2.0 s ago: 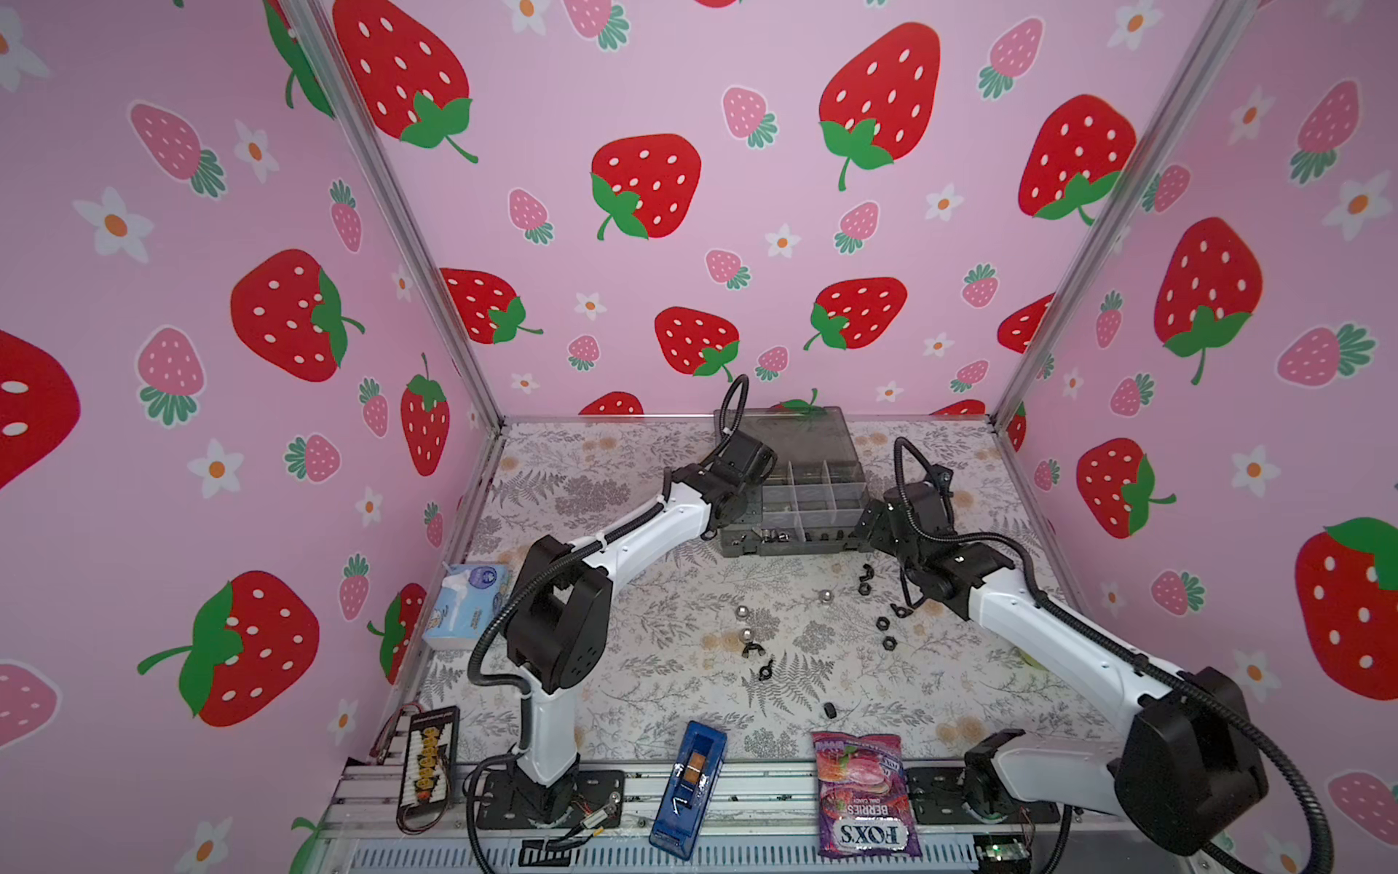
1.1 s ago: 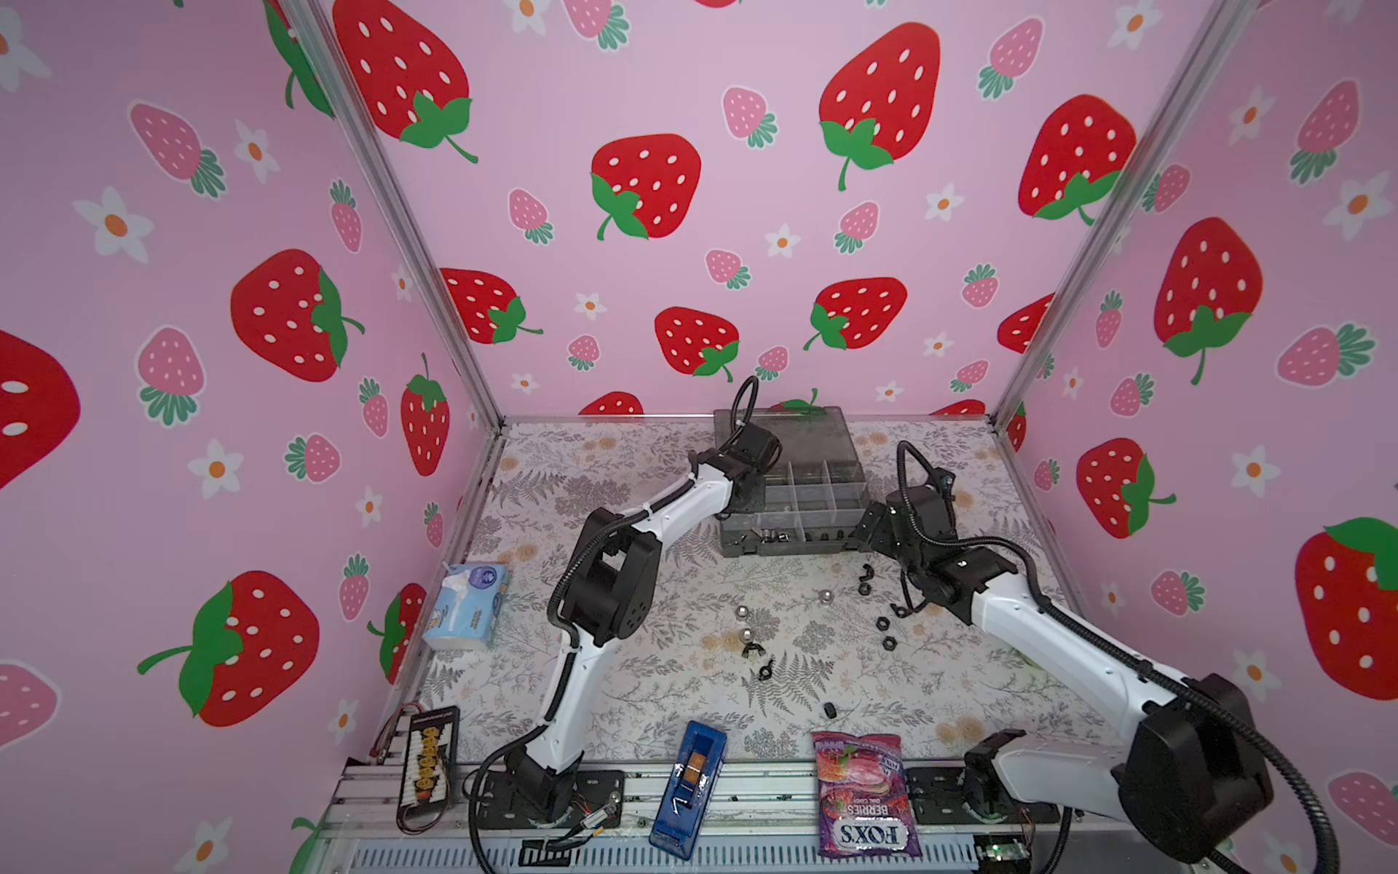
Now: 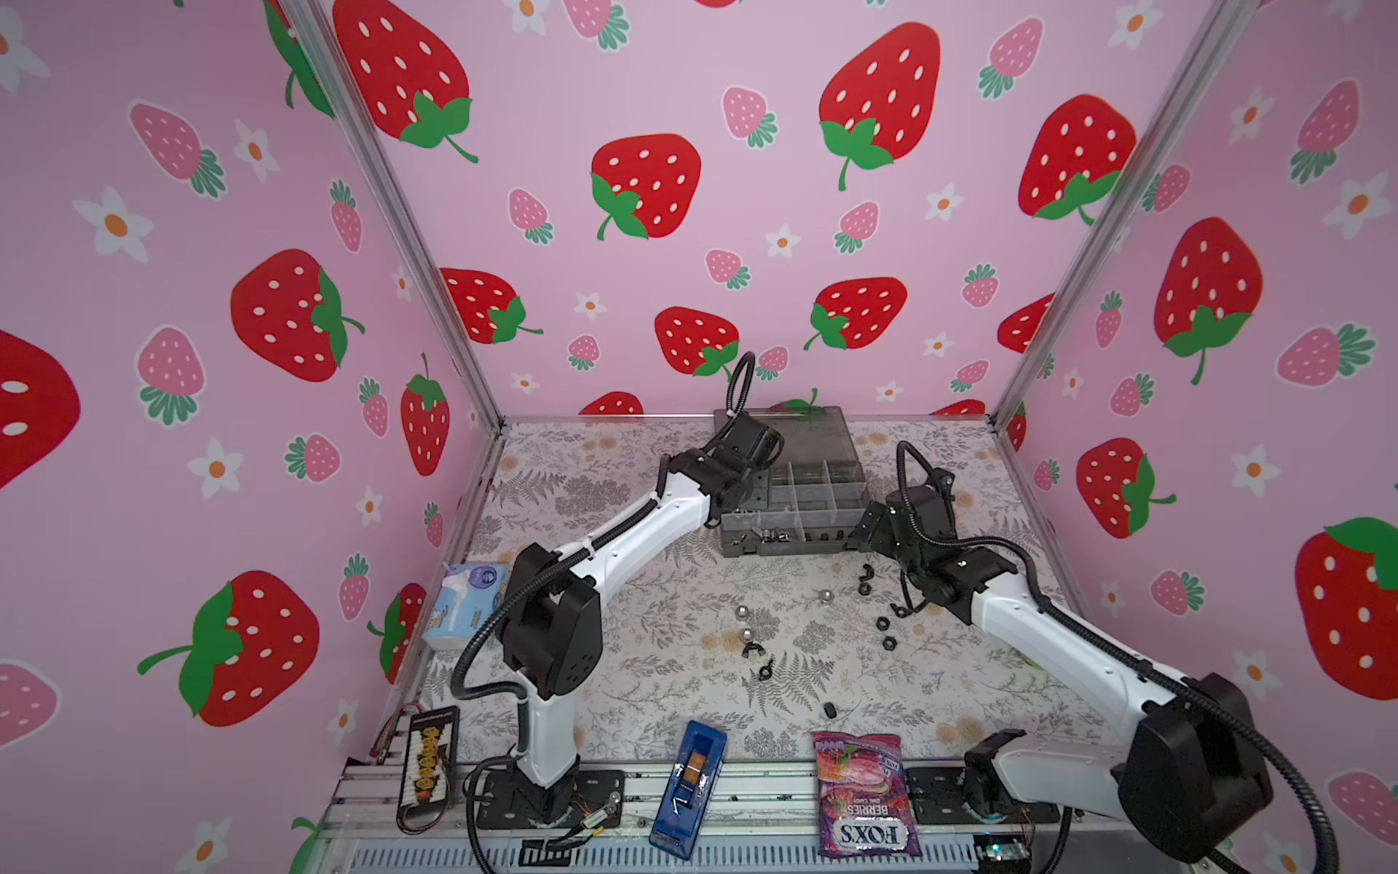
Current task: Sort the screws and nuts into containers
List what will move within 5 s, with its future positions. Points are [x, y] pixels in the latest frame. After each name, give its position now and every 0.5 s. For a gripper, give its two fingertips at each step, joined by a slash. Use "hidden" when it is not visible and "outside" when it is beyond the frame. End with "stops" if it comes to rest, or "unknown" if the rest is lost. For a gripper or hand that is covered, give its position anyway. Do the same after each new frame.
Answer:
robot's left gripper: [726, 487]/[763, 489] [709, 583]/[747, 590] [722, 606]/[752, 612] [725, 617]/[751, 622] [731, 614]/[749, 618] [735, 609]/[753, 614] [739, 612]/[754, 617] [736, 613]/[750, 618] [734, 617]/[745, 622] [732, 614]/[744, 619] [729, 592]/[741, 597]

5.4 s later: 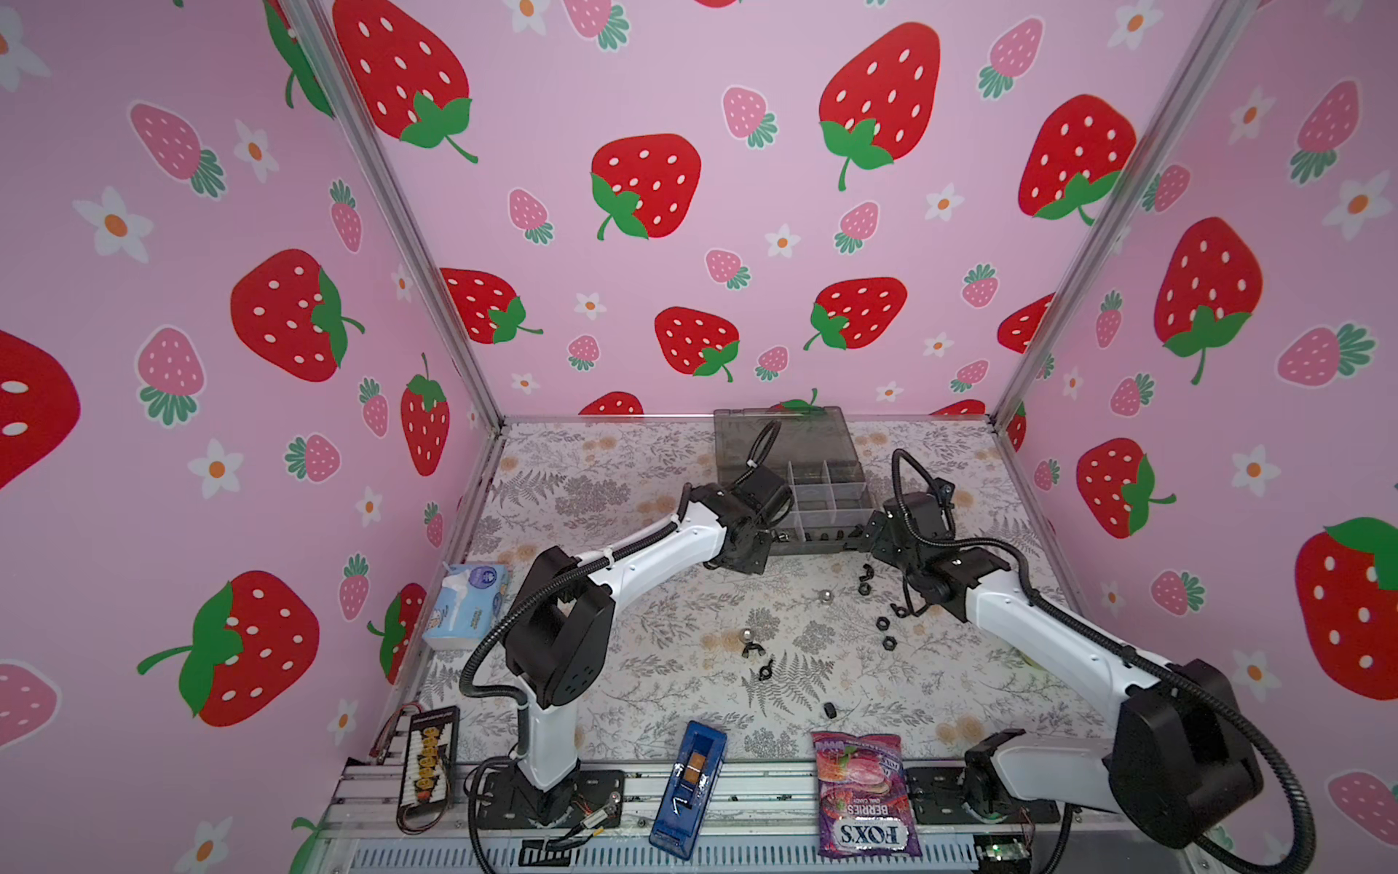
robot's left gripper: [735, 556]/[748, 560] [738, 490]/[750, 491] [735, 498]/[746, 499] [732, 501]/[748, 503] [723, 493]/[750, 496] [678, 502]/[732, 501] [641, 540]/[696, 533] [621, 565]/[677, 553] stops
robot's right gripper: [874, 525]/[926, 548] [874, 533]/[926, 556] [874, 531]/[925, 555] [871, 535]/[922, 557] [849, 560]/[894, 572] [819, 593]/[848, 598] [811, 589]/[837, 592] [819, 595]/[843, 597] stops

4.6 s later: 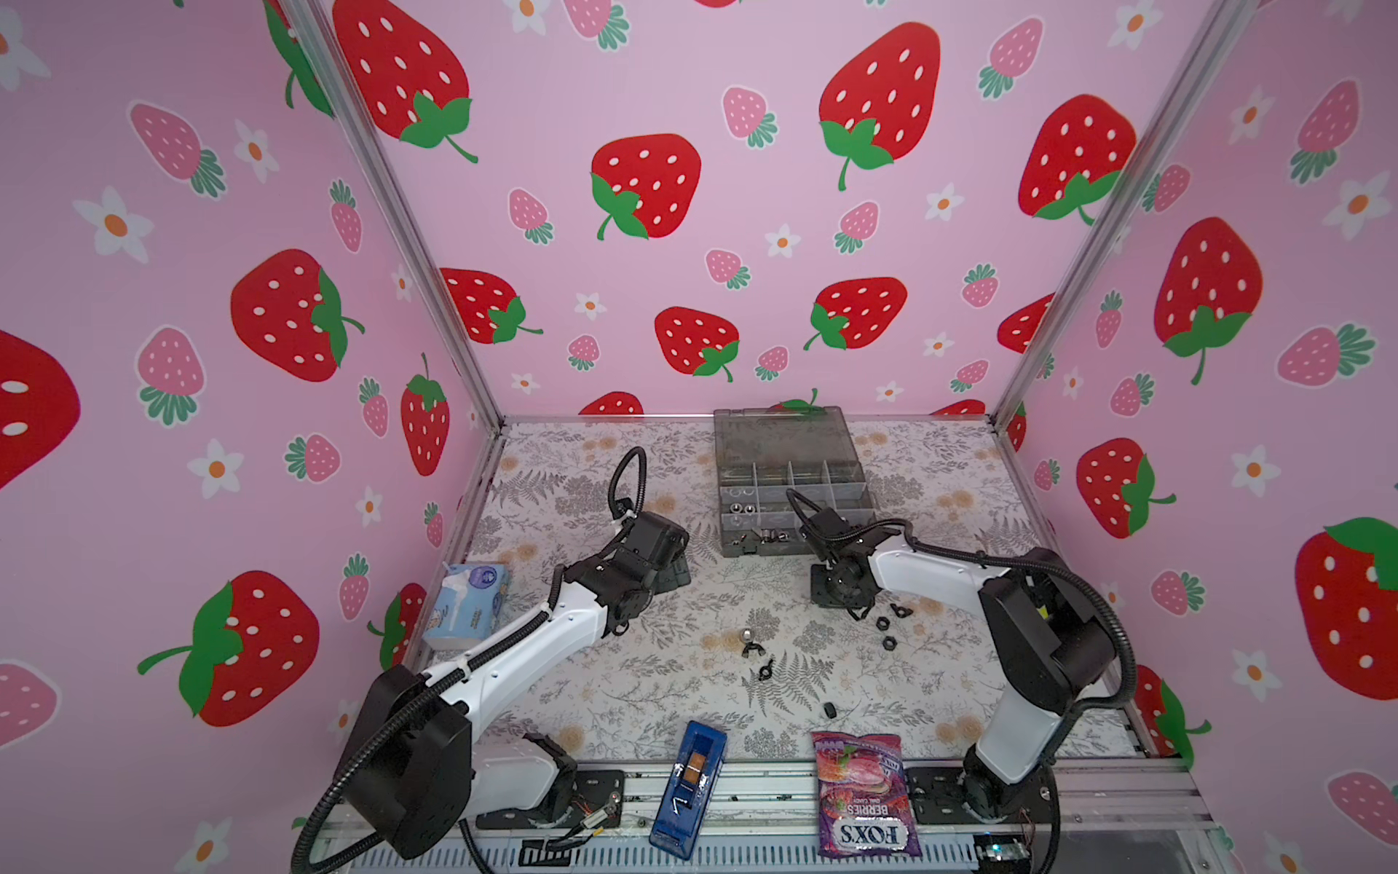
robot's left gripper: [620, 572]/[674, 558] [620, 573]/[674, 558] [620, 573]/[674, 558] [620, 573]/[674, 558] [619, 572]/[673, 558] [620, 574]/[674, 559] [641, 582]/[696, 572] [706, 614]/[755, 624] [722, 628]/[762, 641] [727, 630]/[759, 641] [729, 634]/[746, 640]
robot's right gripper: [824, 598]/[838, 599] [818, 596]/[831, 597] [789, 569]/[802, 568] [741, 494]/[753, 492] [732, 502]/[744, 499] [728, 503]/[749, 500] [757, 487]/[790, 484] [833, 512]/[887, 523] stops

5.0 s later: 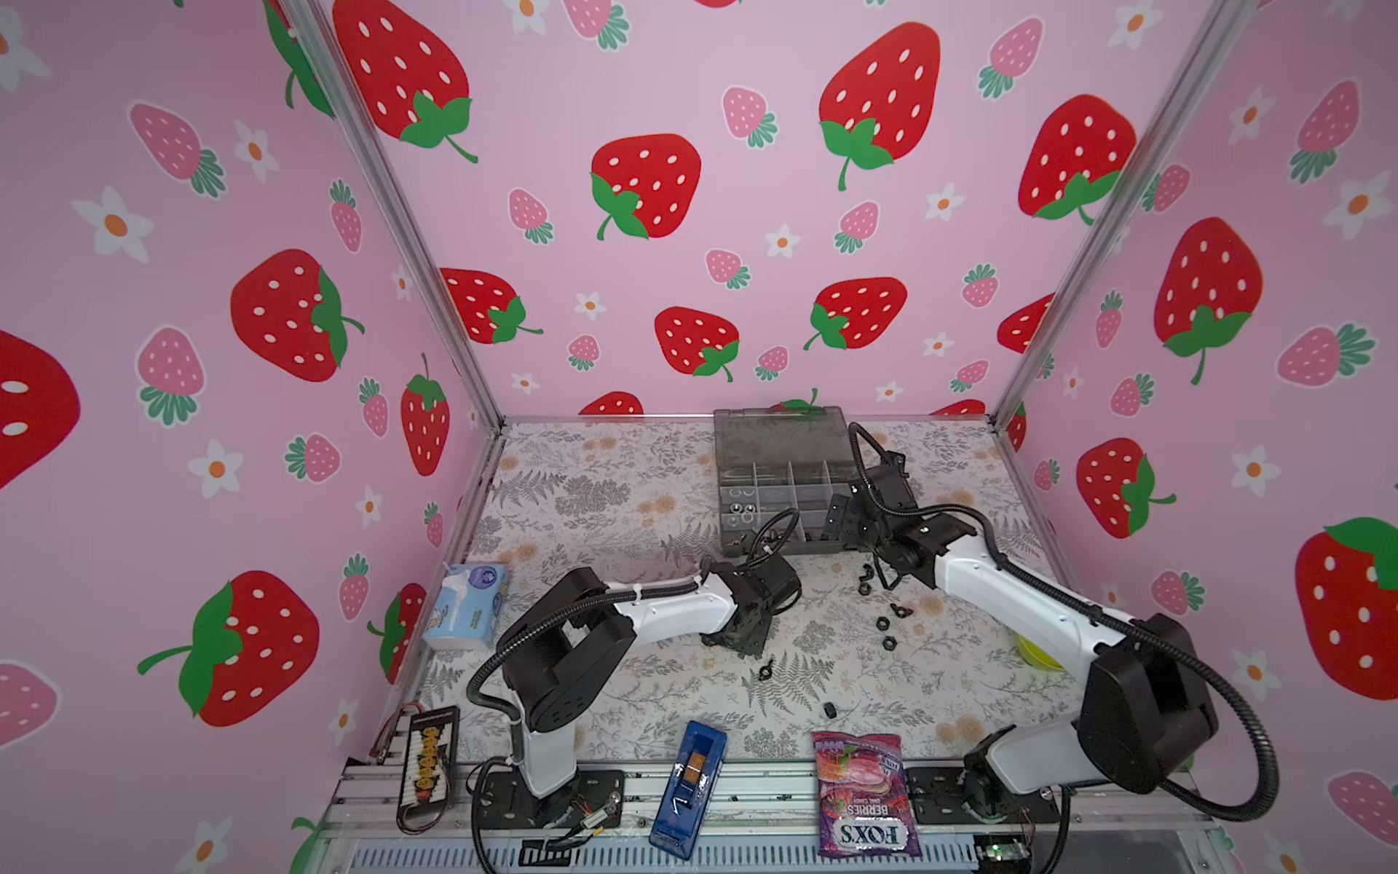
robot's left gripper: [729, 635]/[745, 640] [727, 637]/[740, 642] [721, 636]/[735, 640] [716, 633]/[729, 637] [704, 629]/[717, 632] [708, 608]/[721, 612] [727, 540]/[741, 542] [728, 497]/[740, 498] [738, 494]/[750, 494] [737, 492]/[758, 493] [701, 488]/[753, 485]
robot's right gripper: [835, 510]/[888, 523] [833, 513]/[886, 526] [833, 514]/[885, 527] [835, 513]/[888, 527] [835, 513]/[888, 527] [838, 511]/[891, 525] [848, 525]/[902, 540] [853, 527]/[907, 543] [853, 530]/[907, 545] [848, 541]/[902, 555] [810, 587]/[854, 588]

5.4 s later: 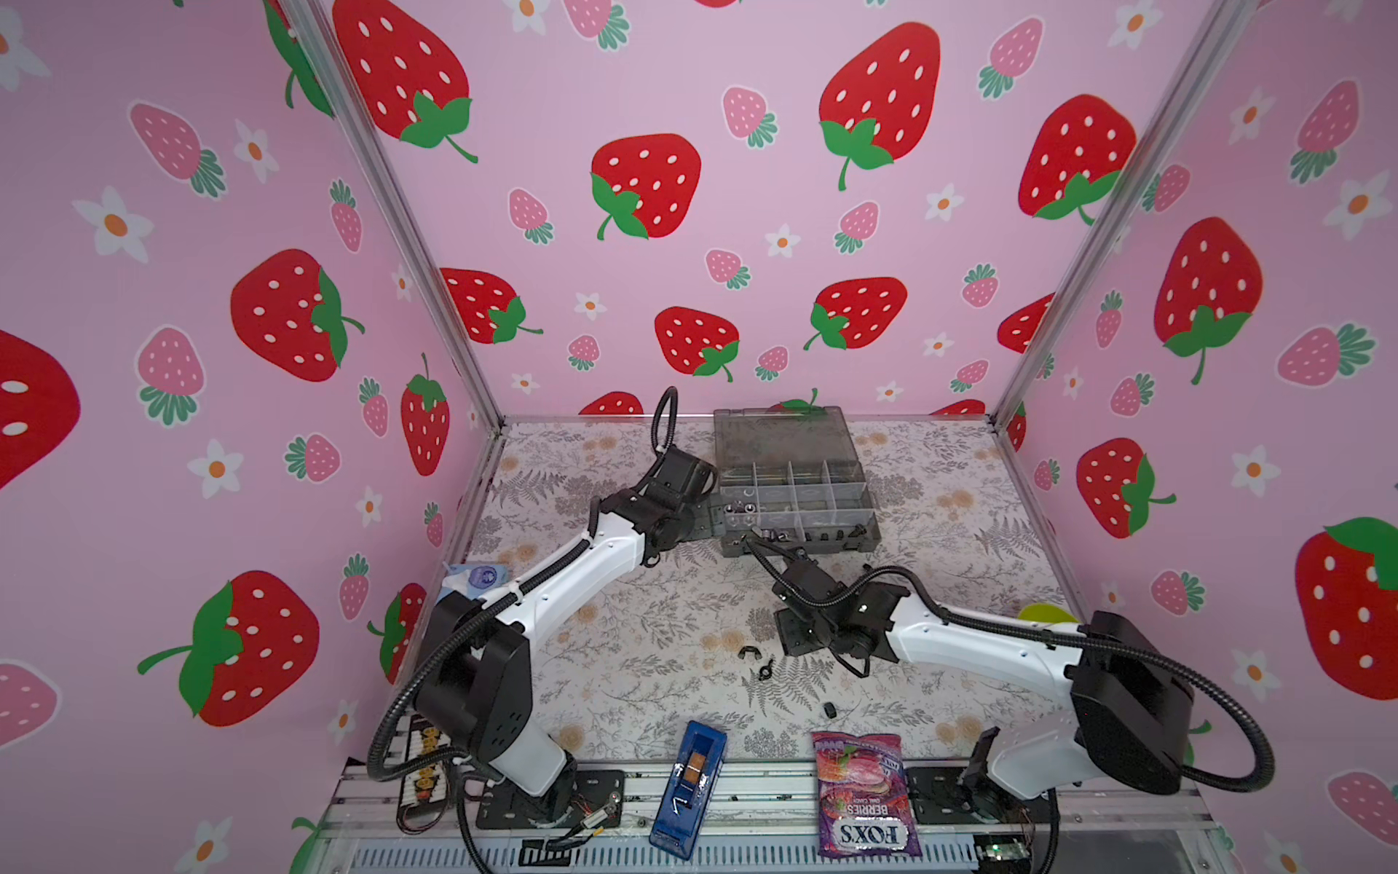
robot's left gripper: [663, 522]/[716, 514] [592, 565]/[644, 540] [574, 583]/[623, 551] [577, 586]/[625, 555] [579, 586]/[627, 555] stops
robot's right gripper: [778, 630]/[810, 620] [752, 653]/[775, 637] [748, 662]/[768, 647] [747, 650]/[762, 639] [749, 641]/[756, 637] [752, 631]/[758, 627] [789, 529]/[796, 528] [790, 484]/[796, 483] [781, 488]/[783, 488] stops

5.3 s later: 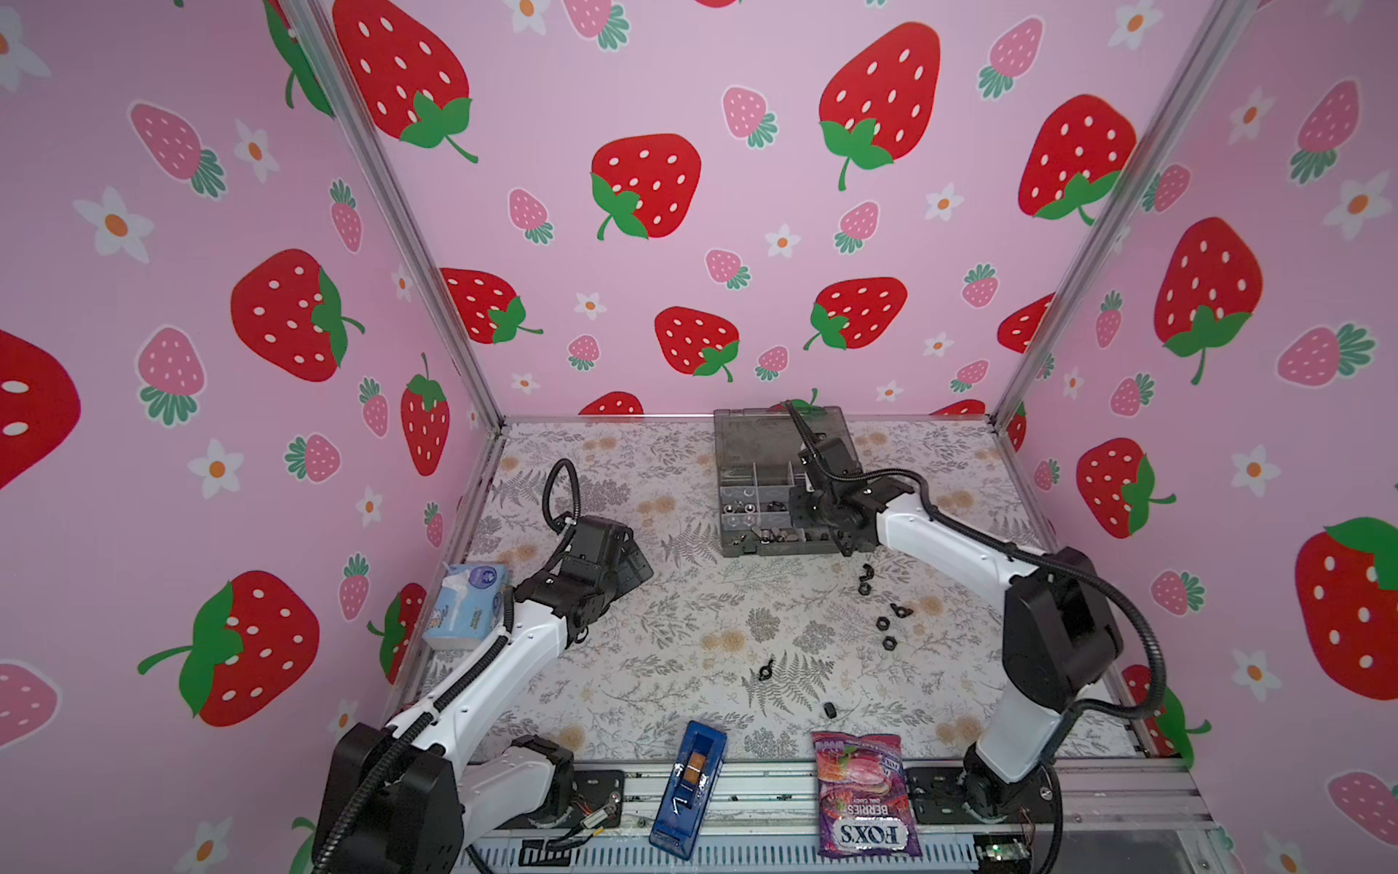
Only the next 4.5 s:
robot's right gripper: [792, 505]/[809, 504] [748, 610]/[778, 602] [739, 659]/[783, 641] [763, 680]/[799, 665] [772, 680]/[786, 674] [777, 680]/[780, 678] [768, 635]/[771, 634] [784, 521]/[786, 520] [779, 490]/[782, 489] [781, 498]/[784, 497]

